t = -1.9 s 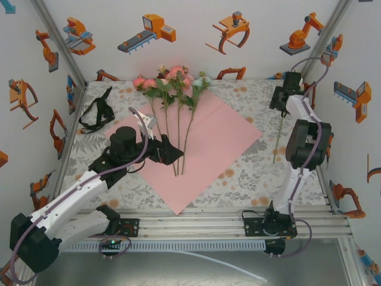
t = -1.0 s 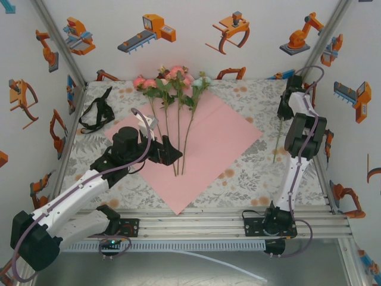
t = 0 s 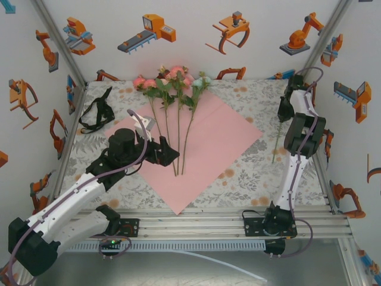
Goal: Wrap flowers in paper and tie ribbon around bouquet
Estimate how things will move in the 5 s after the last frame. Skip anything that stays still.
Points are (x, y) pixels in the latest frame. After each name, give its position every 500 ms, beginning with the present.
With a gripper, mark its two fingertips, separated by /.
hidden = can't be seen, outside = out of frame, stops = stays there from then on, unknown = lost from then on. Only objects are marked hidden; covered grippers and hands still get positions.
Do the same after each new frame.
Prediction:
cream flower: (282, 117) (271, 108) (215, 109) (207, 116) (204, 118) (204, 118) (204, 117) stops
robot's left gripper: (159, 137)/(175, 143) (159, 137)/(176, 143) (157, 137)/(174, 143) (155, 137)/(171, 143) (148, 139)/(167, 142) (122, 156)/(136, 147) (135, 177)/(145, 167) (151, 174)/(159, 165) (152, 173)/(160, 163) (150, 167)/(162, 161) (167, 168)/(183, 177)
robot's right gripper: (284, 114)/(285, 115) (276, 103)/(277, 104) (221, 106)/(221, 107) (205, 116)/(206, 116) (203, 116)/(208, 119) (218, 128)/(229, 134) (214, 165)/(225, 172) (205, 171)/(215, 180) (211, 174)/(211, 174) (213, 169)/(213, 169) (217, 164)/(217, 164)

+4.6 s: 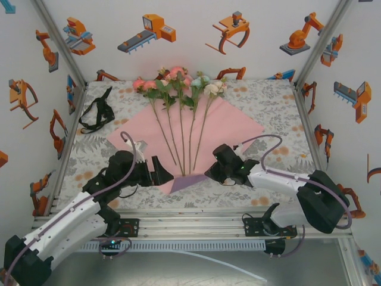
robot's left gripper: (154, 167)/(168, 166) (169, 168)/(185, 178) (182, 171)/(183, 172) (187, 165)/(187, 166) (182, 163)/(184, 164) (171, 165)/(180, 171) (177, 170)/(177, 170) (178, 165)/(181, 167) (178, 161)/(178, 161) (176, 157)/(176, 157) (169, 155)/(171, 156)
robot's right gripper: (214, 167)/(214, 167) (218, 163)/(218, 163) (218, 159)/(229, 166) (207, 160)/(218, 151) (202, 162)/(203, 161) (204, 156)/(204, 156) (209, 159)/(209, 159) (213, 155)/(215, 153) (210, 158)/(220, 154) (214, 149)/(215, 148) (211, 142)/(211, 142)

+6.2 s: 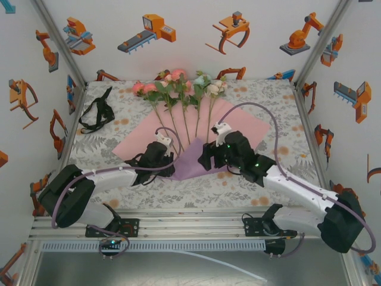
robot's left gripper: (170, 159)/(175, 161) (167, 159)/(170, 160) (162, 153)/(170, 154) (172, 164)/(176, 164) (169, 166)/(172, 166) (166, 166)/(168, 166) (166, 166)/(167, 166) (165, 166)/(167, 166) (164, 167)/(165, 166) (159, 166)/(166, 165) (168, 167)/(175, 167)
robot's right gripper: (200, 150)/(212, 145) (188, 161)/(198, 159) (188, 161)/(199, 158) (187, 161)/(197, 158) (190, 163)/(200, 164) (212, 157)/(224, 159) (211, 155)/(224, 155) (186, 164)/(195, 163) (206, 164)/(215, 165) (226, 164)/(237, 166) (203, 162)/(214, 161)

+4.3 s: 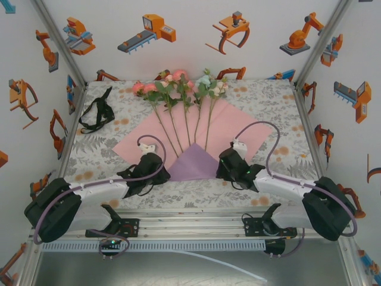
robot's left gripper: (163, 167)/(166, 166) (159, 163)/(166, 162) (173, 168)/(180, 169) (169, 165)/(175, 165) (168, 166)/(174, 165) (168, 165)/(174, 165) (164, 168)/(170, 168) (161, 169)/(166, 168) stops
robot's right gripper: (221, 164)/(231, 166) (218, 159)/(230, 159) (197, 167)/(209, 166) (199, 163)/(211, 162) (205, 156)/(218, 155) (182, 167)/(183, 167) (182, 168)/(183, 168) (187, 167)/(188, 167) (196, 166)/(198, 167) (207, 164)/(208, 164) (219, 164)/(221, 164)

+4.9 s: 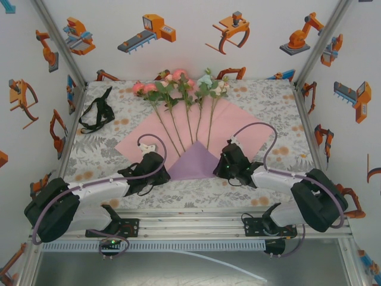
robot's left gripper: (161, 168)/(166, 167) (161, 168)/(166, 167) (161, 168)/(166, 167) (151, 160)/(159, 157) (110, 156)/(117, 148) (122, 148)/(127, 139) (132, 143)/(138, 133) (125, 151)/(130, 146) (135, 133)/(135, 133) (142, 131)/(142, 131) (133, 143)/(139, 137)
robot's right gripper: (218, 164)/(219, 165) (232, 164)/(234, 165) (244, 167)/(247, 169) (214, 142)/(221, 143) (190, 151)/(197, 150) (192, 149)/(199, 148) (192, 149)/(199, 148) (191, 149)/(198, 148) (189, 148)/(198, 147) (177, 161)/(185, 158) (191, 152)/(207, 147)

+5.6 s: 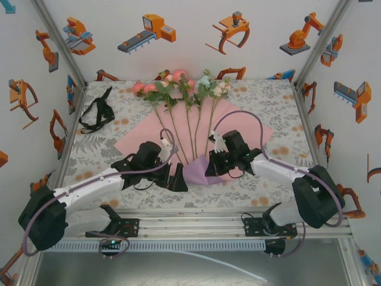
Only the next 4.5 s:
robot's left gripper: (174, 173)/(188, 178) (170, 159)/(185, 170) (183, 167)/(185, 168) (182, 165)/(182, 165) (183, 164)/(183, 164) (174, 160)/(181, 163) (171, 165)/(177, 166) (171, 161)/(171, 161) (171, 159)/(171, 159) (168, 159)/(172, 159)
robot's right gripper: (204, 166)/(205, 166) (204, 163)/(204, 163) (201, 163)/(209, 161) (213, 167)/(213, 167) (218, 162)/(218, 162) (223, 161)/(225, 161) (223, 156)/(225, 156) (227, 151)/(227, 151) (218, 149)/(225, 148) (193, 169)/(199, 168)

